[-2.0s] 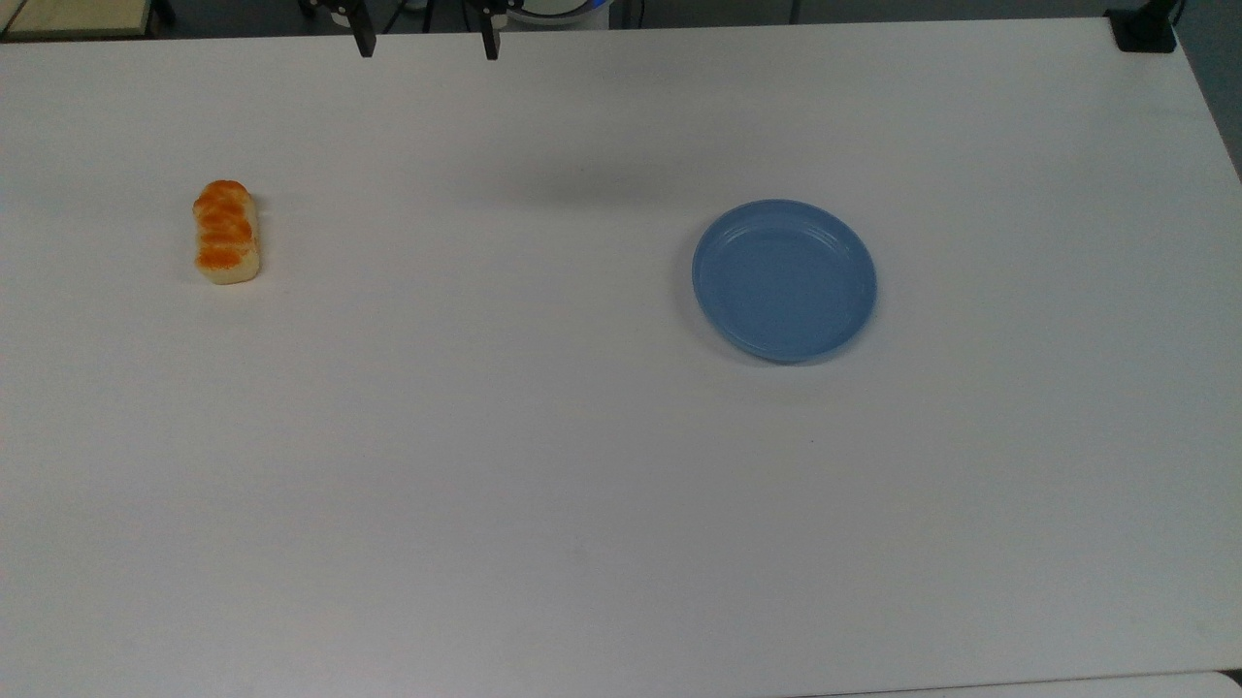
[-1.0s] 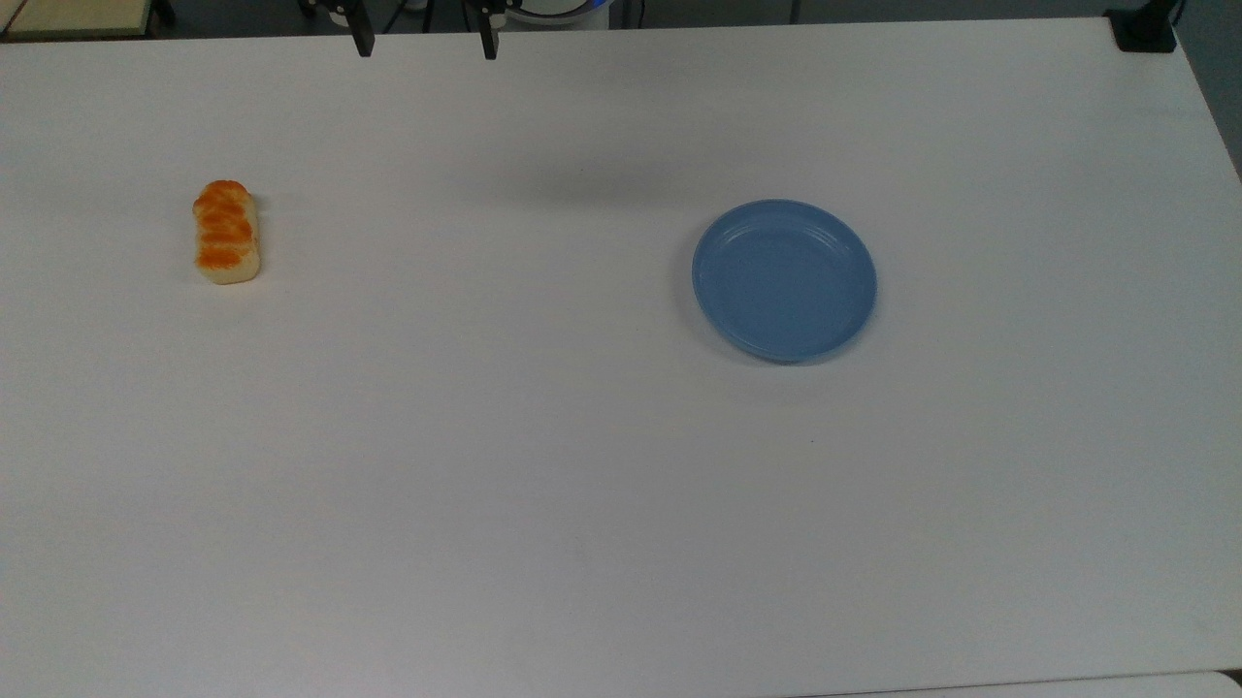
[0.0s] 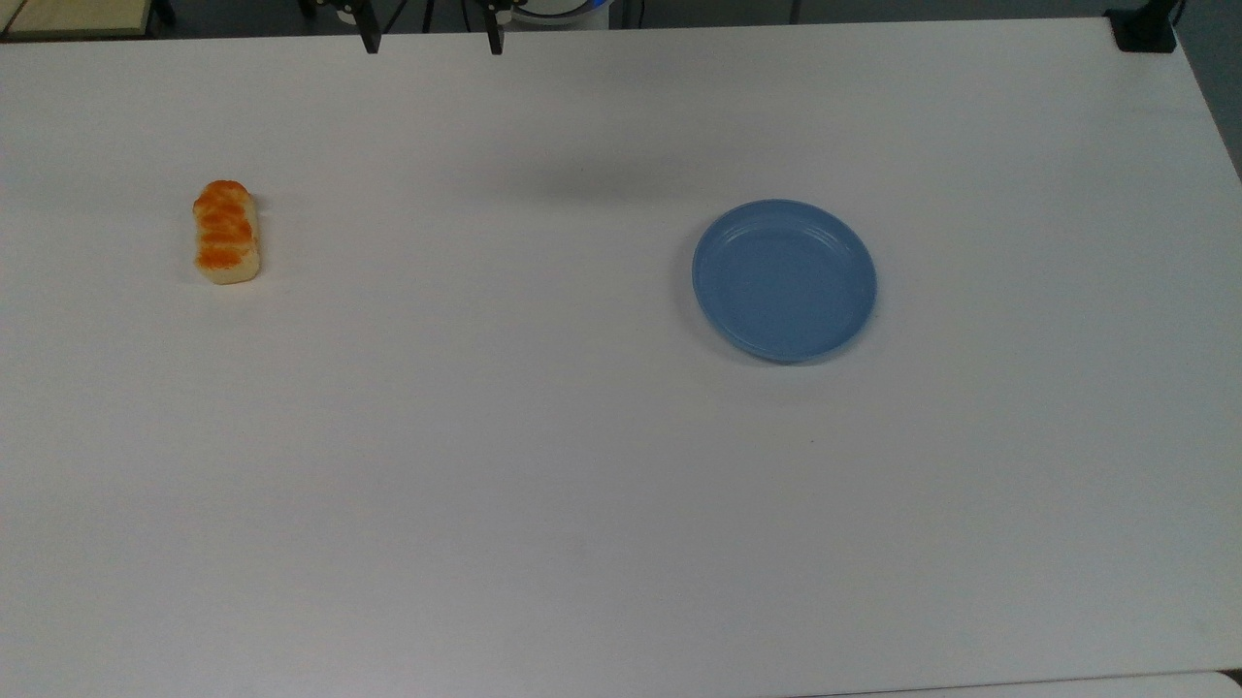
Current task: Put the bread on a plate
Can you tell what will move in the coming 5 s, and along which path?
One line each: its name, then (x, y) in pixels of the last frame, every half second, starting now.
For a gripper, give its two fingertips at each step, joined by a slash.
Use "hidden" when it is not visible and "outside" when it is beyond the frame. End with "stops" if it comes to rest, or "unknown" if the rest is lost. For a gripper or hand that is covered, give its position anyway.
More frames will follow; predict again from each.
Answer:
golden bread roll: (227, 233) (227, 233) (227, 233) (227, 233) (227, 233) (227, 233) (227, 233) (228, 234) (230, 238) (290, 216) (472, 191)
gripper: (374, 54)/(491, 60) (366, 50)/(483, 56) (320, 20)/(435, 21) (153, 64)/(257, 73) (169, 157)/(261, 167) (146, 181)/(231, 196) (161, 204)/(244, 217) (192, 216)/(273, 226) (231, 236)/(276, 241) (275, 222)/(312, 226) (446, 189)/(489, 196)

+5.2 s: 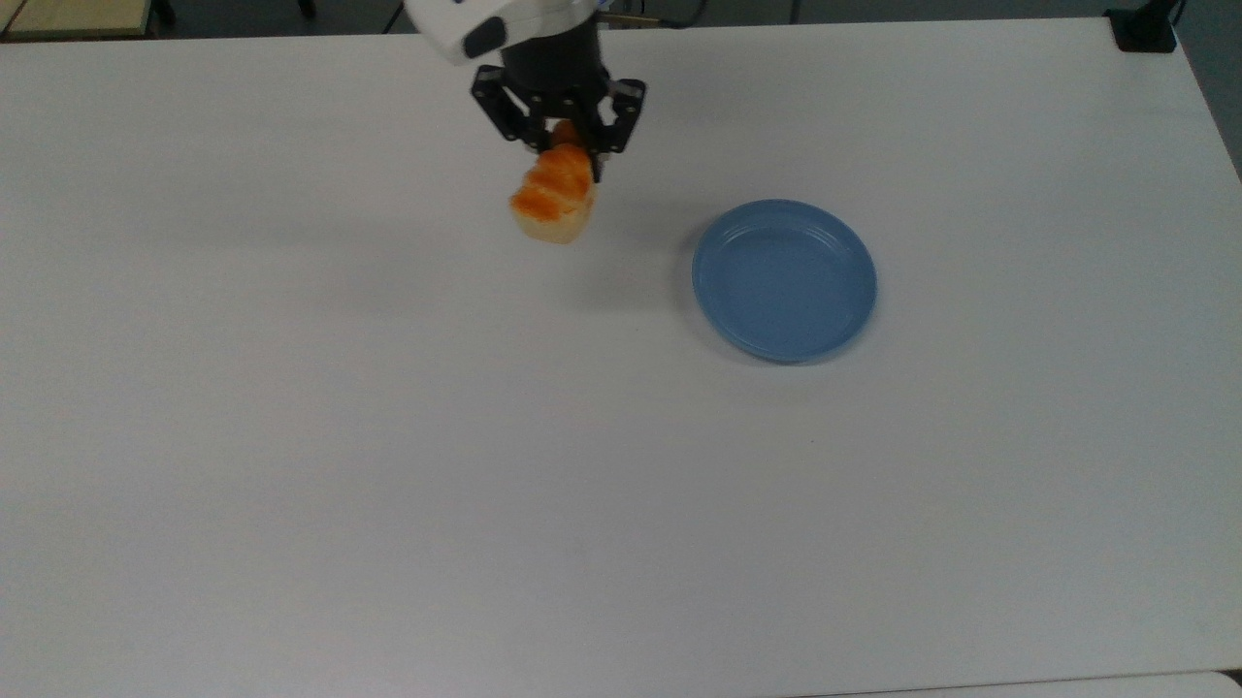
golden bread roll: (557, 184) (692, 173) (749, 200) (768, 248) (780, 269) stops
gripper: (550, 191)/(594, 199) (709, 181)/(754, 188) (757, 215)/(800, 225) (783, 273)/(823, 284) (790, 289)/(837, 304) (774, 280)/(859, 306) (671, 183)/(770, 213) (420, 51)/(540, 67) (317, 22)/(437, 37) (382, 36)/(499, 53) (384, 48)/(500, 65)

